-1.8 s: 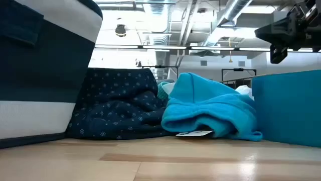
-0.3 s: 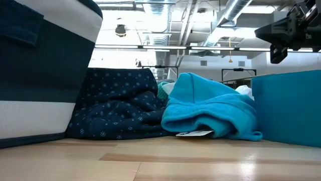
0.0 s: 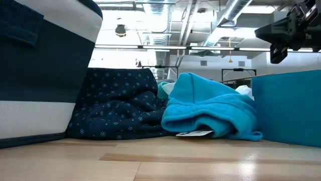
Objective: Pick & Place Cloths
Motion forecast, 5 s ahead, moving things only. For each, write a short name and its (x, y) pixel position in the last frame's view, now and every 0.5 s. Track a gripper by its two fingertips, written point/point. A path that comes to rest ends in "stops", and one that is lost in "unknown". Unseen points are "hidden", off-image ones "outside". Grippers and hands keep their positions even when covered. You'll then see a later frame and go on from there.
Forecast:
robot's left gripper: outside outside outside outside outside outside outside outside outside (122, 37)/(125, 31) (119, 73)/(124, 72)
robot's right gripper: (253, 34)/(253, 35) (253, 34)/(253, 35) (253, 34)/(253, 35) (253, 34)/(253, 35) (253, 34)/(253, 35) (253, 33)/(253, 34) (253, 29)/(252, 31) (252, 34)/(251, 38) (252, 34)/(250, 38) (252, 36)/(251, 40) (251, 40)/(250, 44)

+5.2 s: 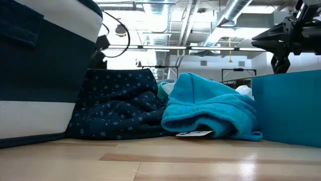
navy patterned garment: (119, 106) (119, 106) (117, 88) (120, 75) (121, 65) (112, 61) (114, 58) (116, 49) (122, 39) (144, 27) (154, 24)
grey cloth: hidden hidden (128, 54) (160, 64) (164, 73) (153, 92) (151, 94) (150, 96) (149, 98) (148, 99) (148, 100)
mint green cloth: (162, 94) (162, 94) (165, 93) (168, 90) hidden hidden hidden hidden (144, 103) hidden hidden
robot's left gripper: (114, 86)/(120, 86) (112, 105)/(112, 105) (132, 21)/(132, 21) outside outside outside outside outside outside outside outside
robot's right gripper: (251, 41)/(250, 45) (250, 42)/(249, 46) (250, 42)/(249, 46) (250, 39)/(250, 43) (246, 16)/(245, 22) outside/(205, 12) outside/(151, 4) (121, 8)/(133, 20) outside outside outside

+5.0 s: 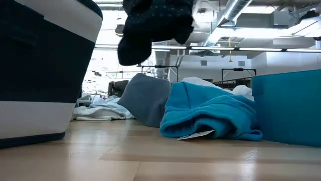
navy patterned garment: (154, 24) (136, 22) (117, 19) (107, 14) (110, 5) (94, 2) hidden hidden hidden hidden hidden
robot's left gripper: outside outside outside outside outside outside outside outside outside outside (92, 8)/outside

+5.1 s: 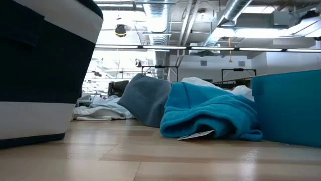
robot's left gripper: (99, 22)/(101, 12) (83, 49)/(81, 39) (48, 37)/(45, 29) (2, 80)/outside outside outside outside (85, 38)/(89, 32) (84, 65)/(79, 65) (78, 82)/(71, 82) (79, 92)/(73, 92)
robot's right gripper: outside outside outside outside outside outside outside outside outside/(279, 5) outside/(277, 11) outside/(276, 10)

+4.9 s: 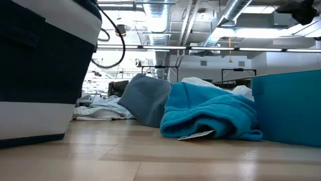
pale green sock: (75, 105) (75, 105) (78, 97) (99, 73) (126, 49) (140, 41) (145, 37) (145, 35) (170, 34) (224, 45) (279, 56)
robot's left gripper: (80, 91)/(74, 91) (72, 96)/(71, 96) (80, 83)/(80, 83) (114, 45)/(114, 45) (135, 10)/(135, 10) (149, 0)/(149, 0) outside outside outside outside outside
robot's right gripper: outside/(276, 10) outside/(276, 9) outside/(275, 7) outside/(265, 4) outside outside outside/(171, 6) outside outside outside outside

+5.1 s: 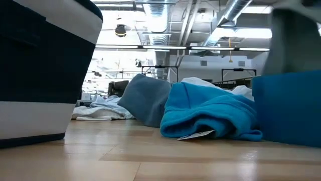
robot's left gripper: outside outside (152, 5)/outside (153, 6)/outside (149, 28)/(154, 23) (160, 53)/(167, 48) (149, 40)/(156, 37) (144, 67)/(152, 66) (144, 81)/(151, 81) (141, 90)/(145, 90) (148, 66)/(148, 66)
robot's right gripper: (302, 10)/(302, 11) outside outside (311, 24)/(296, 49) (294, 20)/(284, 44) (293, 18)/(285, 43) (294, 17)/(285, 42) (293, 15)/(284, 41) (289, 16)/(281, 41) (289, 16)/(281, 41) (286, 16)/(279, 41)

